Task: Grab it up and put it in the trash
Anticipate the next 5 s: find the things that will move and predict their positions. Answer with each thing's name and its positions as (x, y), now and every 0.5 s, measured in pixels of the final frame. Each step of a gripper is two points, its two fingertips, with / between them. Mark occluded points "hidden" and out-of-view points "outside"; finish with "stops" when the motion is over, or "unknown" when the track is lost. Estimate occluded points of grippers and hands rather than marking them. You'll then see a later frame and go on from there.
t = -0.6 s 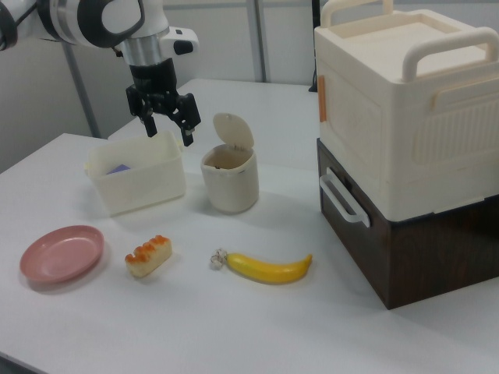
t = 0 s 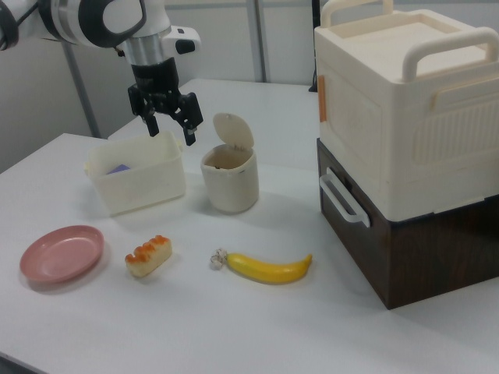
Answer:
crumpled paper ball: (219, 259) (219, 259) (219, 259) (219, 259) (219, 259) (222, 258) (226, 256) (229, 251) (231, 217) (228, 186) (219, 160)
yellow banana: (269, 270) (269, 270) (269, 270) (269, 270) (269, 270) (256, 279) (240, 290) (225, 301) (217, 314) (214, 320) (214, 320)
gripper: (191, 143)/(157, 135) (190, 144)/(156, 137) (187, 163)/(154, 158) (200, 204)/(167, 202) (216, 228)/(186, 224) (230, 251)/(200, 247) (233, 258)/(205, 256) (225, 257)/(222, 257) (225, 247)/(225, 247) (220, 163)/(220, 163) (209, 157)/(208, 157)

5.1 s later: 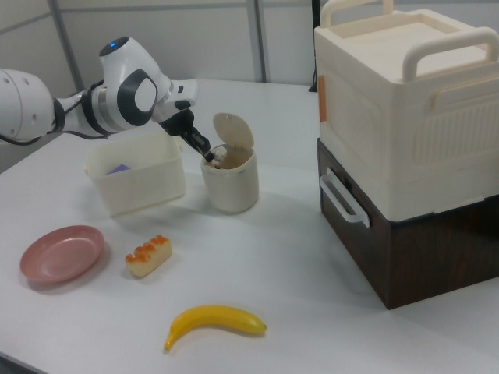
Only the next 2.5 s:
gripper: (211, 159)/(210, 159) (217, 155)/(213, 153) (218, 152)/(200, 143) (194, 150)/(164, 146) (182, 145)/(154, 136) (179, 147)/(152, 137)

